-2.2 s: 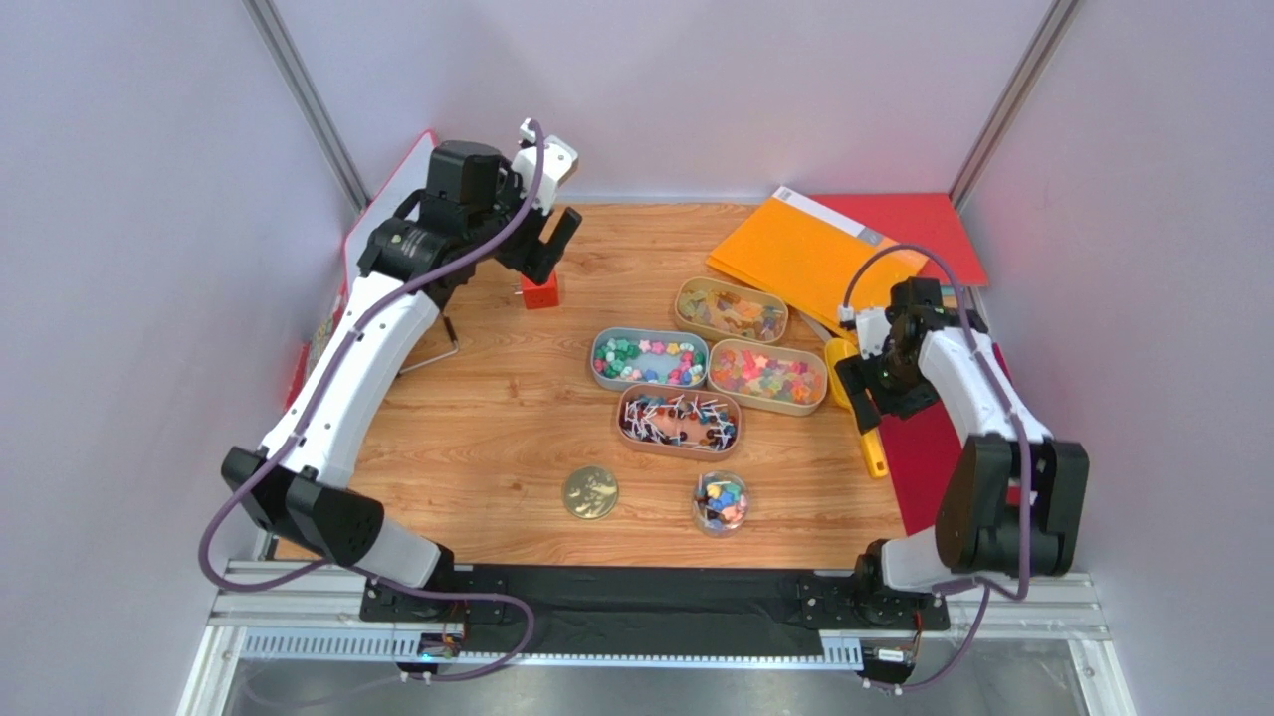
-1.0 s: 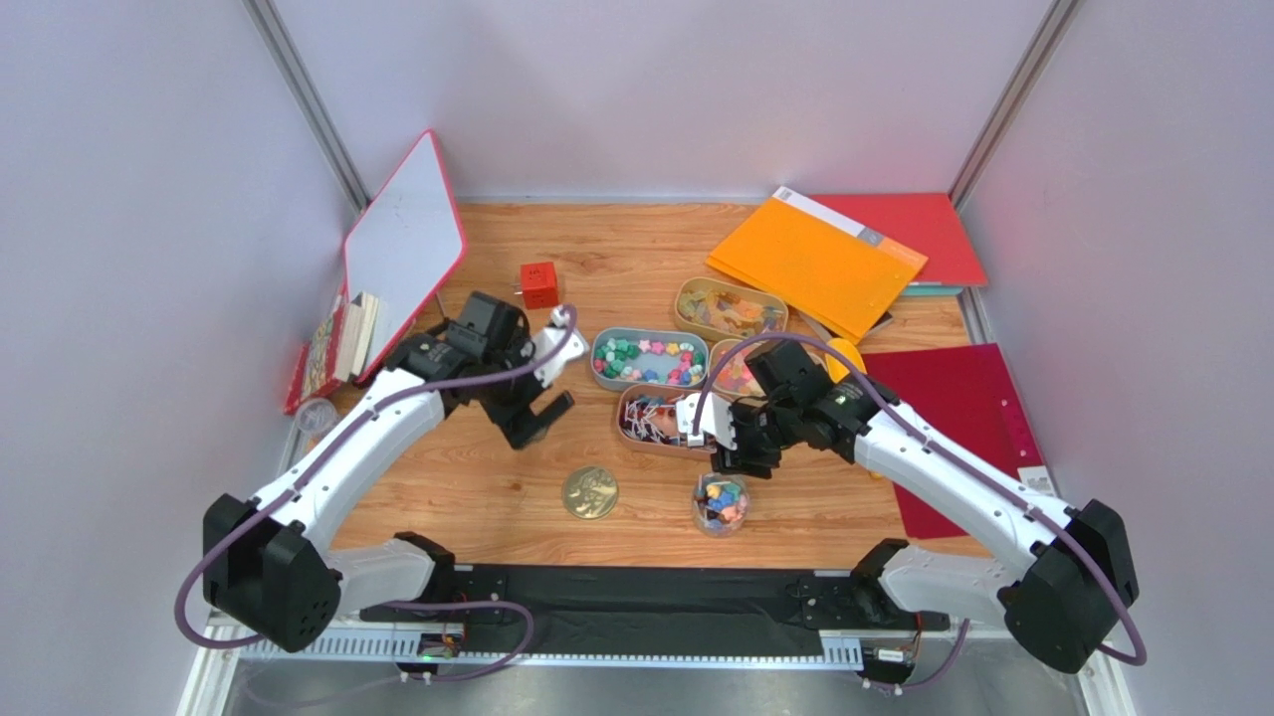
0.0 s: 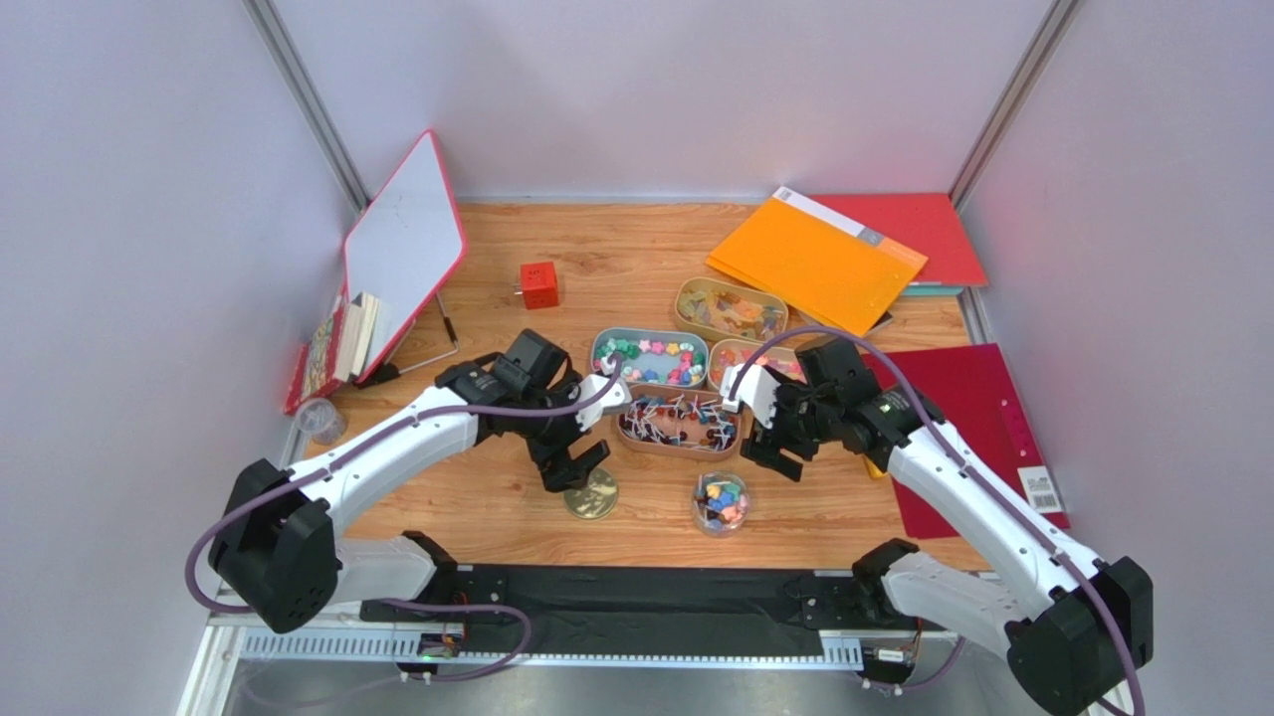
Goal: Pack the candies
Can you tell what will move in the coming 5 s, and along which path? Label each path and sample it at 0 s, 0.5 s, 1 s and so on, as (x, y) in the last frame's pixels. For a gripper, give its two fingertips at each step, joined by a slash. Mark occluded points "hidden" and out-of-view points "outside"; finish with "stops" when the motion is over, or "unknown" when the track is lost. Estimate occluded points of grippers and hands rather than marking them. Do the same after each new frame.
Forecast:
robot's left gripper: (569, 438)/(585, 486) (586, 451)/(595, 502) (591, 460)/(598, 510) (594, 464)/(600, 515) (589, 467)/(595, 519) (594, 472)/(598, 525) (587, 483)/(588, 536) (595, 474)/(598, 528) (598, 465)/(602, 513) (675, 405)/(676, 458) (700, 458)/(696, 508)
robot's right gripper: (759, 462)/(770, 416) (762, 470)/(773, 423) (765, 476)/(774, 428) (765, 477)/(774, 429) (766, 480)/(774, 432) (766, 480)/(774, 432) (766, 480)/(774, 432) (766, 480)/(774, 432) (767, 480)/(775, 431) (796, 449)/(822, 410) (807, 448)/(838, 412)

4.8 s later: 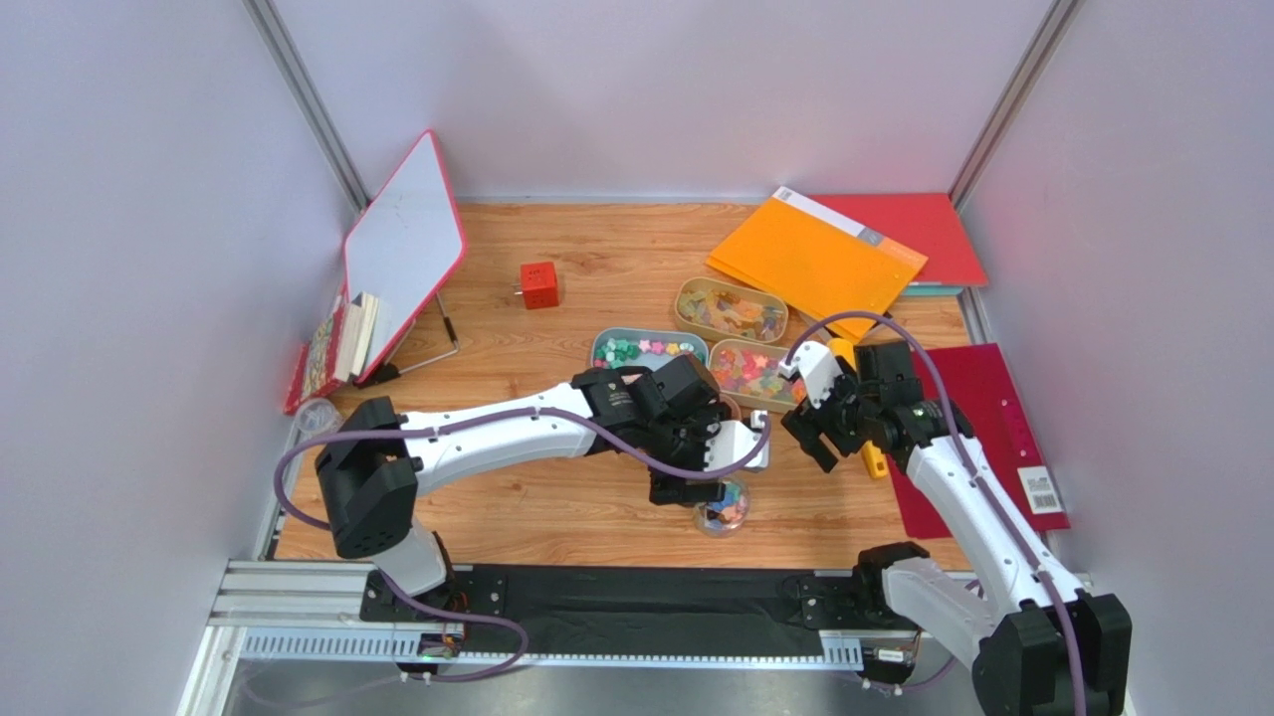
robot's left gripper: (697, 451)/(692, 502) (714, 466)/(710, 515) (727, 474)/(724, 523) (733, 481)/(730, 530) (735, 472)/(732, 529) (655, 422)/(656, 426) (592, 427)/(592, 427) (562, 402)/(588, 431) (559, 398)/(594, 442) (550, 396)/(587, 441) (548, 392)/(584, 437)
robot's right gripper: (805, 448)/(835, 412) (807, 452)/(839, 417) (811, 452)/(843, 418) (810, 452)/(843, 418) (811, 452)/(844, 417) (803, 444)/(810, 434) (757, 496)/(757, 495) (735, 512)/(735, 511) (732, 494)/(732, 494) (721, 514)/(721, 514) (747, 497)/(747, 497)

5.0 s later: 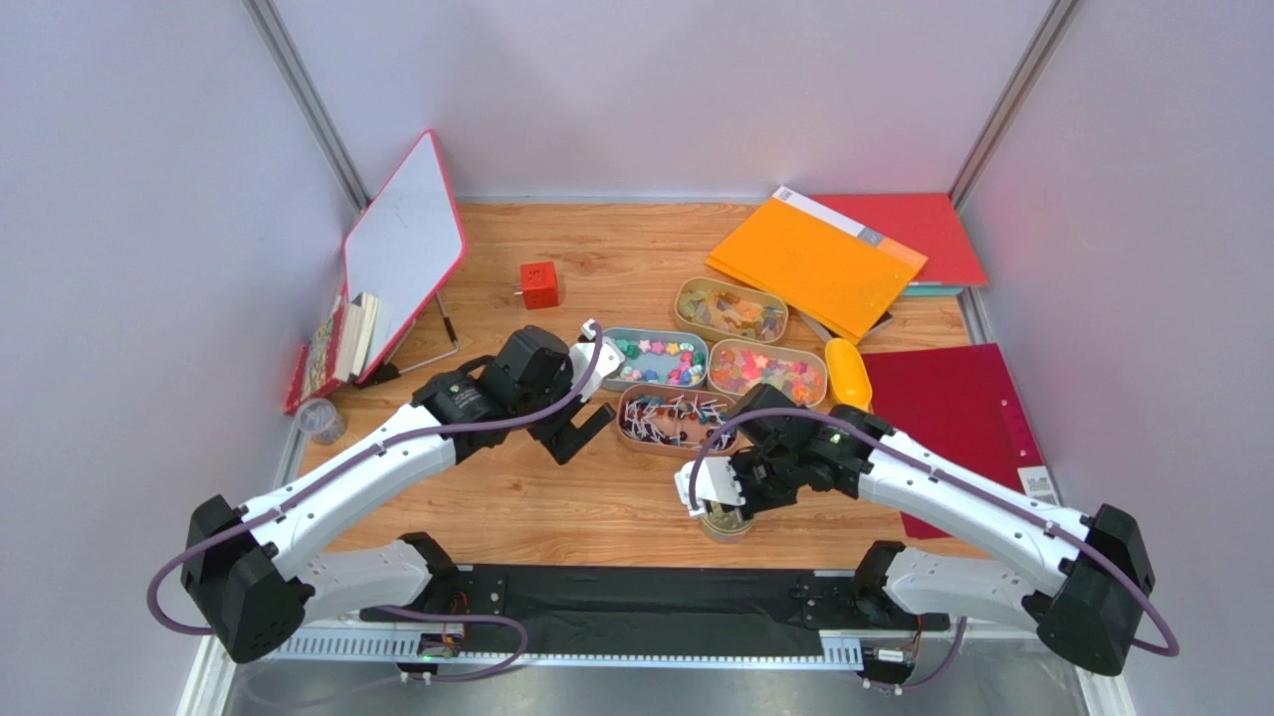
robot's left gripper: (548, 392)/(584, 437) (553, 406)/(587, 451) (561, 410)/(595, 457) (613, 473)/(633, 526) (658, 512)/(665, 569) (711, 491)/(721, 546) (746, 483)/(757, 538) (762, 476)/(772, 528) (752, 470)/(766, 525) (733, 470)/(746, 526) (728, 476)/(731, 531)
robot's right gripper: (745, 497)/(745, 497) (743, 519)/(743, 519) (758, 490)/(759, 423) (823, 426)/(865, 372) (817, 453)/(854, 397) (812, 481)/(844, 426) (805, 491)/(832, 434) (805, 530)/(807, 465) (788, 524)/(779, 463) stops

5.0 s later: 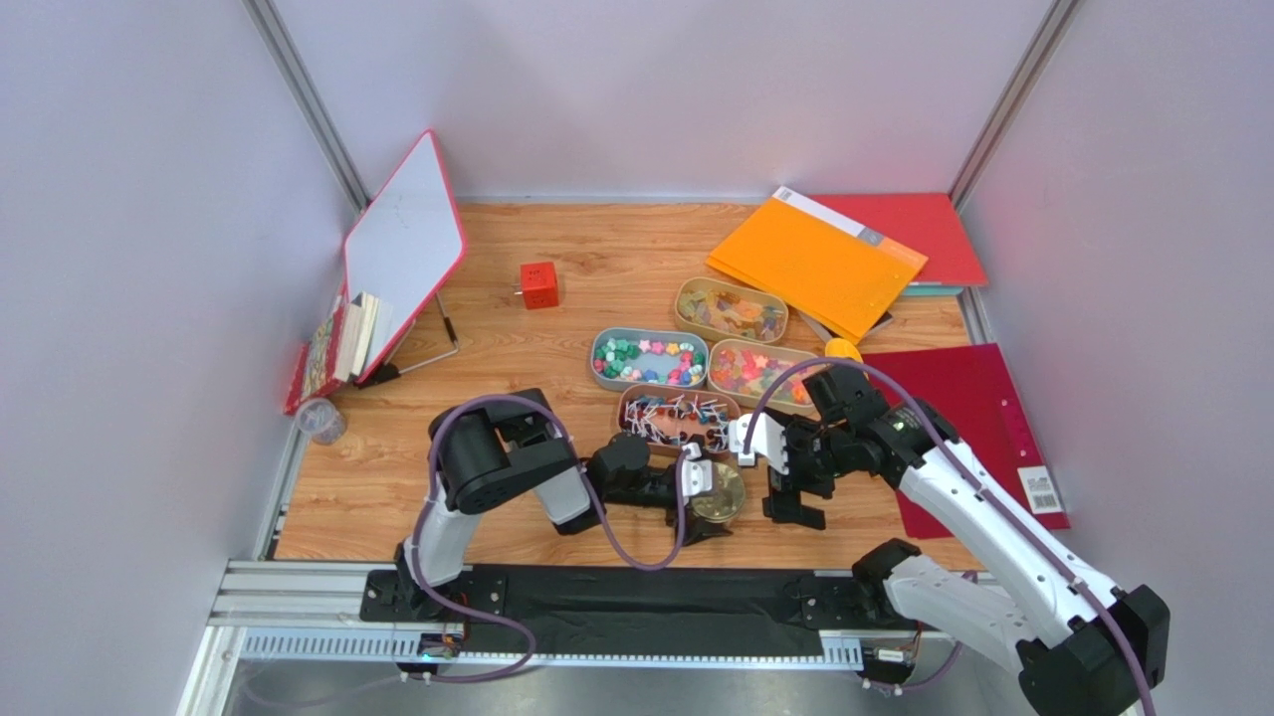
gold jar lid: (717, 491) (717, 491) (717, 491) (718, 493) (719, 493) (722, 489) (738, 491) (739, 491) (741, 490) stops
clear candy jar: (715, 493) (715, 493) (715, 493) (716, 495) (717, 495) (720, 491) (736, 493) (736, 493) (739, 492) stops
robot's right gripper: (775, 520)/(771, 459) (742, 498)/(739, 470) (717, 496)/(716, 484) (724, 492)/(722, 480) (731, 492)/(730, 480) (742, 487)/(741, 475) (763, 490)/(764, 472) (750, 488)/(751, 469) (753, 479)/(755, 458) (767, 515)/(761, 464) (770, 507)/(761, 460)

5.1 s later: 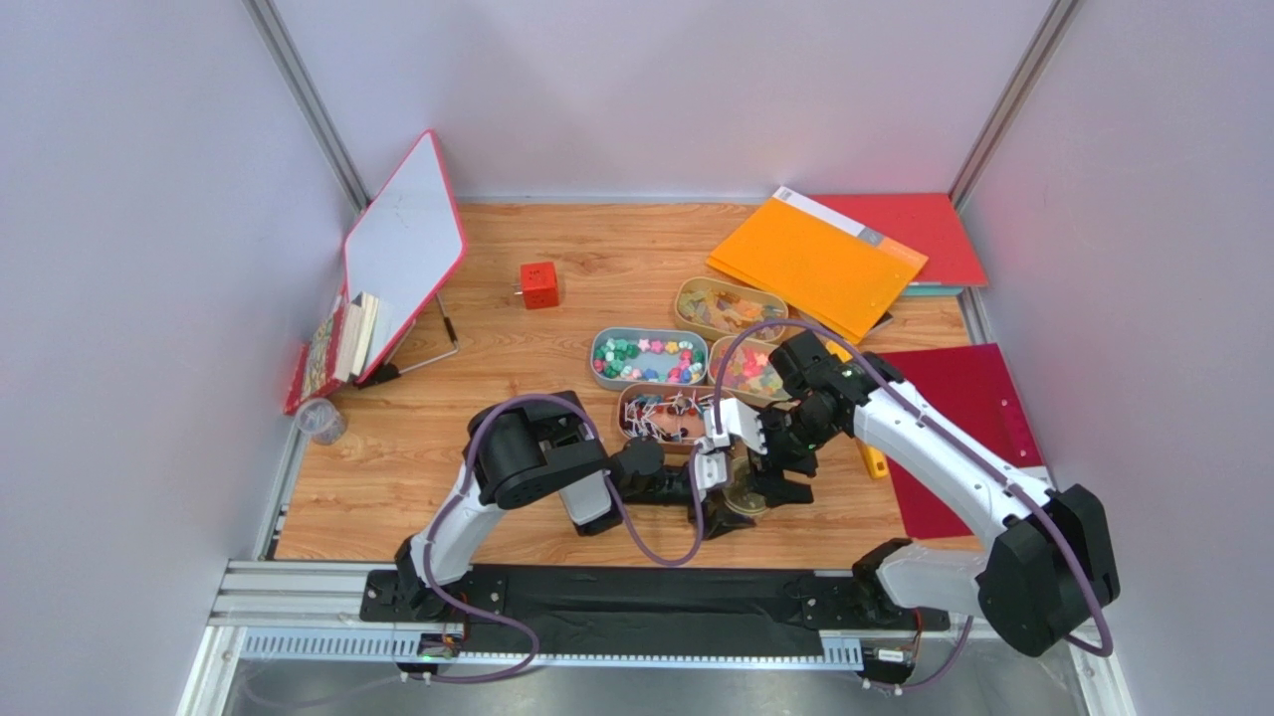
robot's right gripper: (769, 505)/(760, 458) (760, 497)/(751, 453) (779, 510)/(770, 462) (816, 532)/(809, 482) (776, 494)/(770, 449) (763, 489)/(757, 445) (765, 498)/(759, 454) (786, 511)/(781, 466) (802, 512)/(800, 466) (769, 478)/(767, 438) (758, 474)/(755, 436)

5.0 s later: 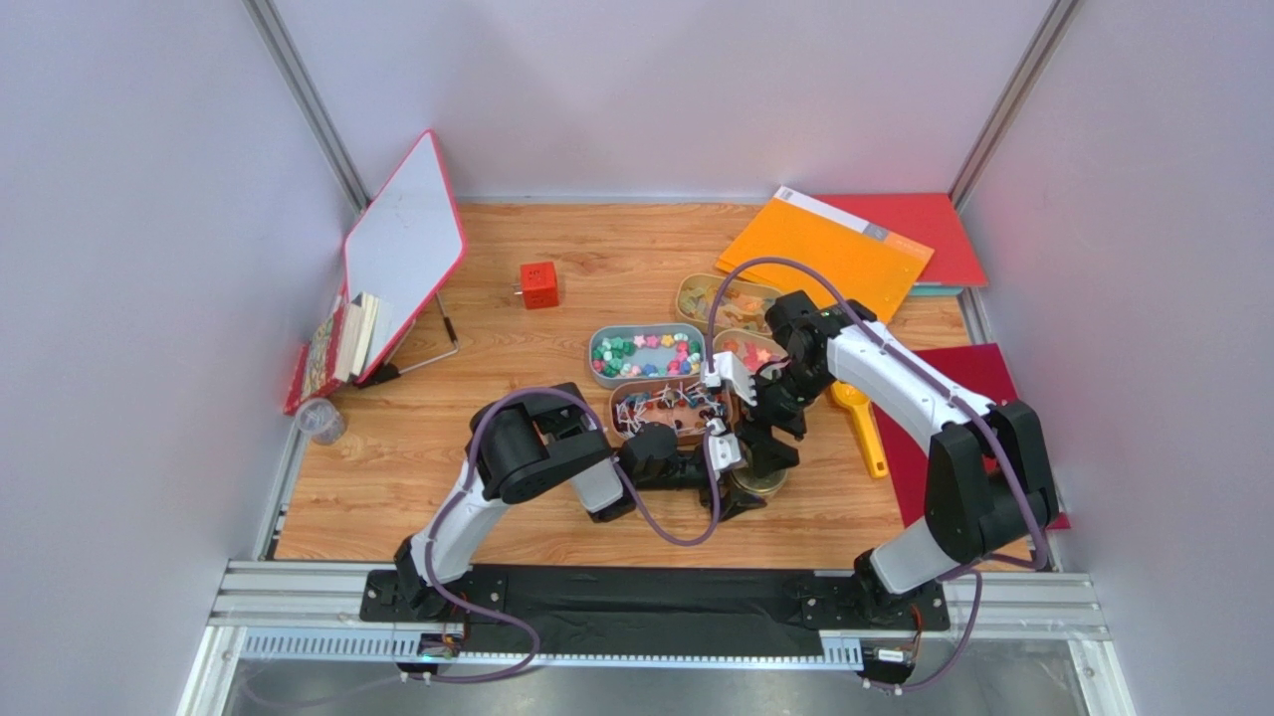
robot's right gripper: (758, 474)/(755, 436) (768, 484)/(763, 442) (796, 512)/(791, 468) (800, 499)/(799, 454) (767, 465)/(768, 416) (764, 473)/(760, 427) (776, 489)/(771, 437) (787, 497)/(785, 441) (792, 501)/(791, 445) (775, 480)/(766, 425) (772, 486)/(757, 431)

